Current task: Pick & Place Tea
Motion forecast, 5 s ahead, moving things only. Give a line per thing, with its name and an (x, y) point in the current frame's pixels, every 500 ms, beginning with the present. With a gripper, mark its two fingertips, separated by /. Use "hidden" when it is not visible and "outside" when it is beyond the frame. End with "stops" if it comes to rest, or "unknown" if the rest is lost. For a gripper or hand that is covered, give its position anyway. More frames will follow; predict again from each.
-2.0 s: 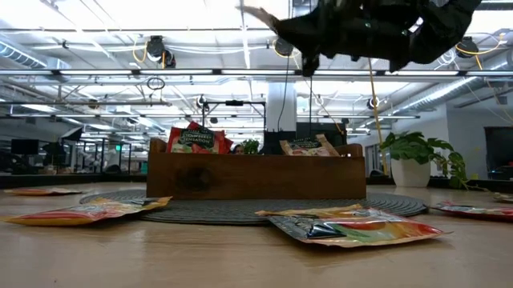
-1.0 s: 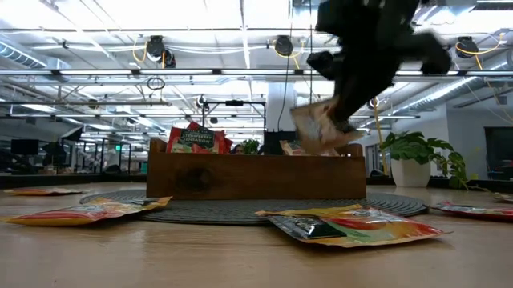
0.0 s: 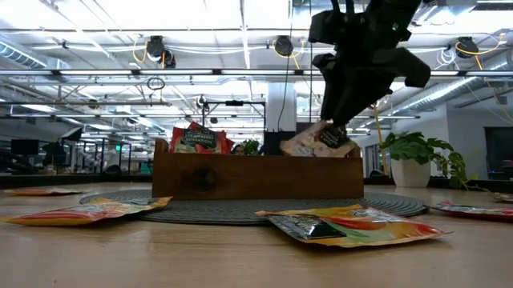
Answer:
beige vanilla cinnamon tea packet: (319, 146) (316, 146) (313, 146) (311, 146) (308, 144) (310, 145) (315, 143) (319, 142) (319, 140) (322, 136) (327, 137)
robot's right gripper: (337, 121)/(328, 117) (352, 115)/(348, 115) (344, 139)/(344, 139) (319, 126)/(319, 126) (317, 131)/(317, 131) (314, 128)/(314, 128) (322, 108)/(319, 110) (341, 110)/(334, 120) (336, 117)/(330, 126) (332, 125)/(332, 125) (341, 105)/(341, 105)

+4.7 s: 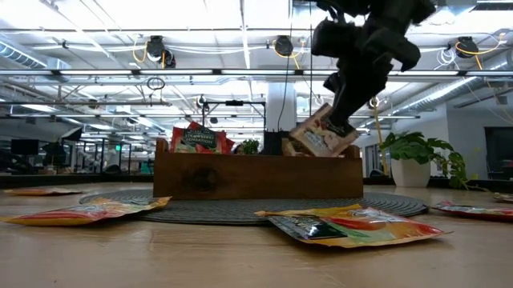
beige vanilla cinnamon tea packet: (324, 134) (329, 138) (334, 142) (337, 143) (336, 152) (336, 152) (333, 153) (329, 155) (327, 157) (328, 157) (322, 156)
wooden tea box: (258, 174) (259, 174) (260, 174) (274, 174) (274, 174) (274, 174) (274, 174) (274, 174) (274, 174) (274, 174) (259, 174)
robot's right gripper: (336, 119)/(336, 119) (345, 102)/(345, 102) (347, 126)/(347, 126) (340, 126)/(340, 126) (330, 115)/(323, 115) (346, 77)/(338, 83) (340, 138)/(340, 138) (324, 115)/(324, 115) (353, 91)/(353, 91) (359, 155)/(359, 155) (358, 143)/(358, 143)

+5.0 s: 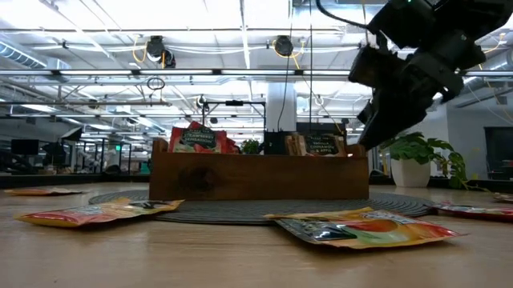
red strawberry tea packet: (479, 211) (479, 211) (479, 211) (479, 211) (479, 211) (480, 211) (486, 210) (490, 207) (465, 170) (335, 50) (278, 54)
robot's right gripper: (358, 143)/(358, 143) (387, 64)/(387, 64) outside outside (483, 74)/(454, 108) (471, 168)/(454, 164) outside/(491, 204) outside (479, 156)/(479, 156) (322, 57)/(322, 57) (274, 51)/(274, 51)

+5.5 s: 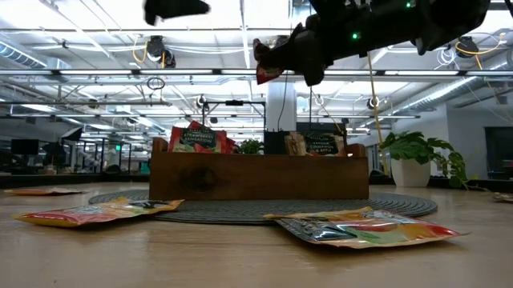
red strawberry tea packet: (269, 62) (269, 69) (269, 71) (267, 69) (264, 68) (258, 66) (238, 64) (213, 71) (191, 81) (192, 109) (194, 125)
robot's left gripper: (211, 4)/outside (254, 43)/(273, 10) (240, 71)/(263, 46) (253, 74)/(269, 55) (264, 62)/(269, 56) (266, 55)/(266, 55) (241, 39)/(241, 39) (218, 14)/(218, 14) (196, 65)/(196, 65) (194, 95)/(194, 95) (195, 116)/(195, 116)
robot's right gripper: (266, 61)/(266, 61) (266, 70)/(266, 70) (265, 69)/(265, 69) (263, 65)/(263, 65) (263, 66)/(263, 66) (262, 67)/(265, 65) (275, 68)/(289, 59) (301, 1)/(297, 14) outside stops

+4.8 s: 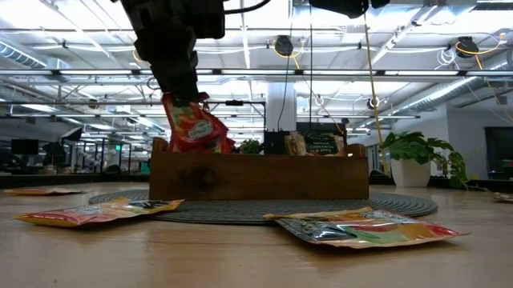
red strawberry tea packet: (194, 122) (194, 131) (193, 138) (194, 139) (195, 139) (196, 139) (196, 139) (200, 140) stops
orange tea packet: (510, 198) (510, 198) (510, 198) (510, 198) (510, 198) (510, 198) (510, 198) (511, 198) (489, 181) (372, 113) (316, 83)
robot's left gripper: (200, 103)/(200, 103) (194, 121)/(194, 119) (199, 127)/(198, 116) (206, 74)/(205, 51) outside (186, 23)/(180, 7) (181, 28)/(172, 10) (180, 28)/(172, 10) (180, 29)/(173, 9) (200, 28)/(199, 8) (267, 30)/(276, 9)
robot's right gripper: outside/(311, 2) outside/(311, 2) outside/(312, 5) outside/(313, 4) (388, 84)/(385, 90) (485, 148)/(483, 145) outside outside (503, 192)/(503, 192) (361, 105)/(361, 105) (310, 83)/(310, 83)

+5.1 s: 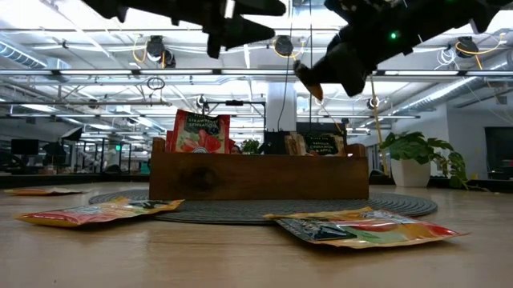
orange tea packet: (309, 80) (304, 70) (303, 70) (300, 70) (288, 60) (245, 76) (258, 91) (266, 122) (265, 134) (263, 141) (258, 152)
robot's left gripper: (277, 30)/(287, 9) (285, 71)/(298, 48) (290, 63)/(302, 36) (296, 58)/(301, 48) (293, 49)/(293, 49) (251, 50)/(251, 50) (259, 65)/(259, 65) (272, 108)/(272, 108) (269, 121)/(269, 119) (268, 122)/(269, 119) (266, 122)/(271, 104)
robot's right gripper: (307, 78)/(307, 78) (302, 69)/(302, 69) (302, 68)/(302, 68) (298, 69)/(298, 69) (297, 67)/(298, 66) (311, 47)/(314, 44) (309, 41)/(312, 39) (310, 46)/(313, 44) stops

